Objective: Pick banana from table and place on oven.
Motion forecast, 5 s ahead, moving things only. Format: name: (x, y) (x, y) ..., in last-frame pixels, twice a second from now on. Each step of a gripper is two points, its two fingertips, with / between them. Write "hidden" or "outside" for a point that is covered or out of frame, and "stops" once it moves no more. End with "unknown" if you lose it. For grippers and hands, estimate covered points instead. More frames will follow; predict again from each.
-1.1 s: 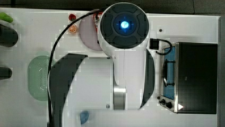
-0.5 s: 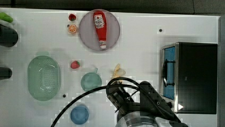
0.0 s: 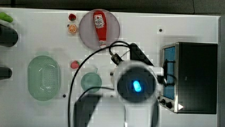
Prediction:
peeled toy banana: (118, 74) hidden hidden hidden (118, 74) (117, 75) (124, 71) hidden hidden (204, 91) (196, 83)
gripper: (133, 79)/(119, 62) (124, 83)/(114, 71) (123, 81)/(114, 70) (123, 81)/(115, 72) (123, 76)/(119, 72) (121, 79)/(116, 74) (127, 77)/(120, 69) (143, 72)/(137, 64) (187, 81)/(181, 74) (217, 96)/(207, 88) (219, 89)/(201, 77)

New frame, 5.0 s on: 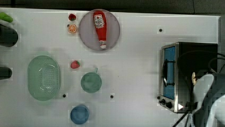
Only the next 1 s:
gripper: (219, 90)/(201, 78) (204, 78)/(184, 66) (166, 84)/(147, 66)

